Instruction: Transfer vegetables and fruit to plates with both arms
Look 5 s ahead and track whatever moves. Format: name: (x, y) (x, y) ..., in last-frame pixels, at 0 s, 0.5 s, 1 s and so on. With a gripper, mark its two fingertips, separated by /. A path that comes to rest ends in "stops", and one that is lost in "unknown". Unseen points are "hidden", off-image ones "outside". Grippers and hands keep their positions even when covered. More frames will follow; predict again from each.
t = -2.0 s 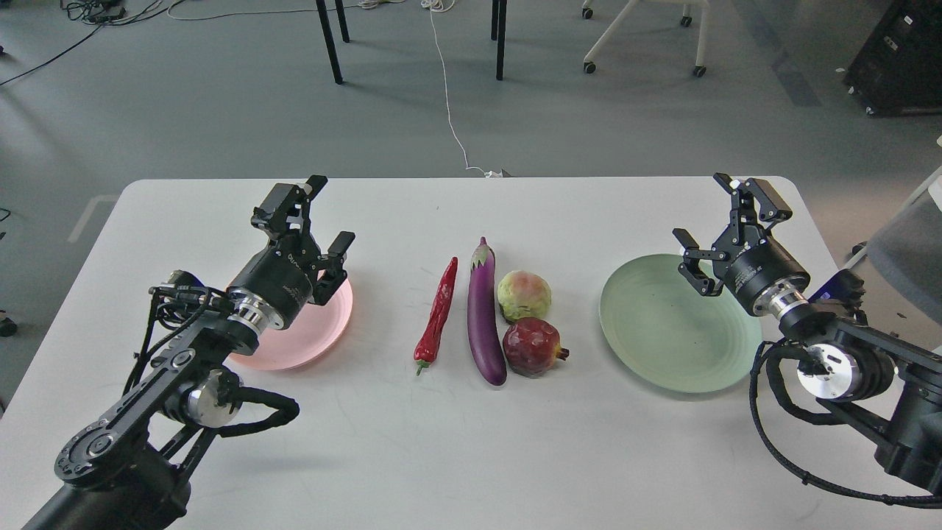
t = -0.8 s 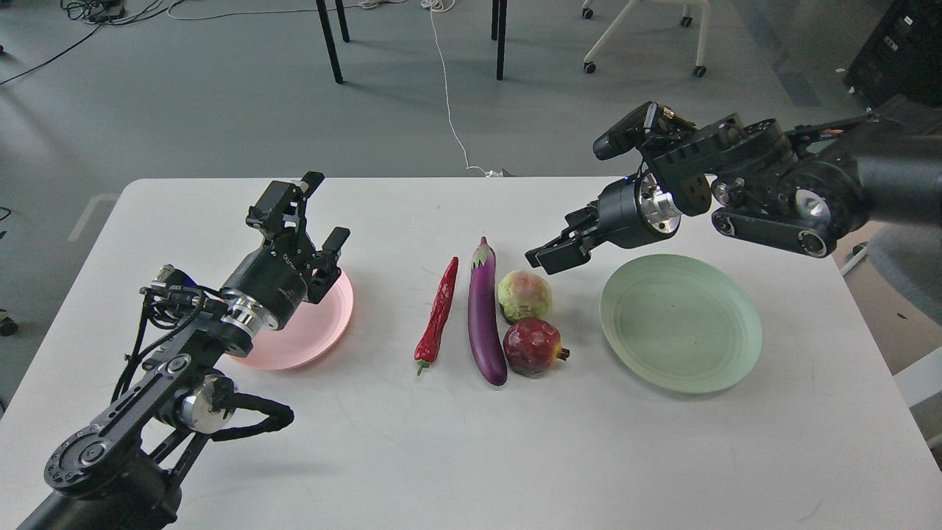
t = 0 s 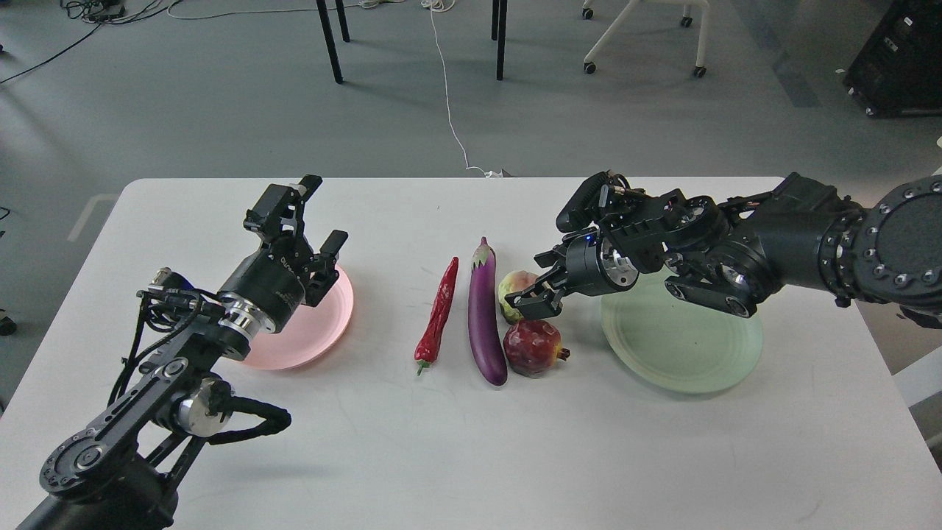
green-pink peach: (524, 296) (546, 280) (618, 282) (690, 285) (704, 286) stops
dark red pomegranate: (533, 346) (533, 346) (533, 346) (533, 346) (533, 346) (533, 346) (539, 331) (588, 282) (681, 291) (670, 298) (665, 303)
robot's left gripper: (318, 179)/(346, 230) (319, 179)/(347, 231) (319, 179)/(347, 230) (320, 177)/(348, 229) (321, 179)/(349, 230) (319, 178)/(347, 229) (318, 179)/(346, 230) (317, 178)/(345, 230) (321, 179)/(349, 230) (311, 172)/(334, 224) (476, 230)/(444, 246)
robot's right gripper: (512, 296)/(530, 272) (538, 273)/(551, 257) (670, 243)/(685, 225) (686, 282)/(720, 245) (585, 287)/(616, 247) (512, 350)/(538, 308) (529, 346)/(541, 326) (583, 279)/(595, 257) (680, 308)/(711, 267) (638, 237)/(678, 234) (777, 140)/(734, 193)

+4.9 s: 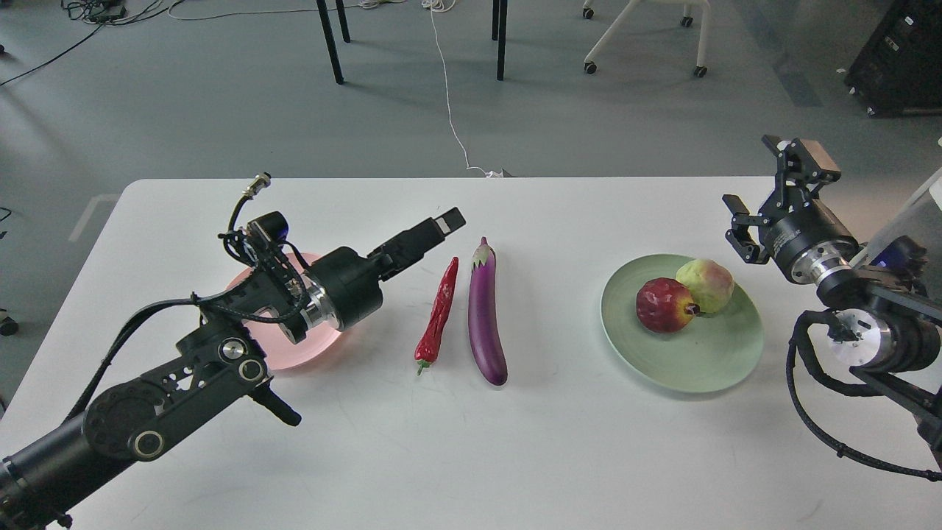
red chili pepper: (437, 315) (437, 315) (437, 315) (437, 311) (423, 294) (369, 297) (315, 301) (296, 302) stops
purple eggplant: (484, 314) (484, 314) (484, 314) (484, 314) (484, 314) (484, 314) (484, 314) (484, 314) (489, 310) (496, 305) (435, 283)
robot's left gripper: (441, 206)/(420, 236) (479, 294)/(434, 268) (453, 345)/(414, 319) (427, 346)/(421, 342) (411, 296)/(405, 294) (286, 302)/(266, 301) (338, 285)/(287, 280) (508, 299)/(457, 291) (530, 326)/(484, 313) (504, 326)/(495, 323) (425, 270)/(415, 268)
robot's right gripper: (750, 140)/(719, 195) (804, 156)/(753, 206) (804, 156)/(753, 206) (804, 157)/(754, 207) (804, 158)/(753, 208) (793, 162)/(745, 212) (797, 160)/(749, 210) (801, 160)/(753, 211) stops

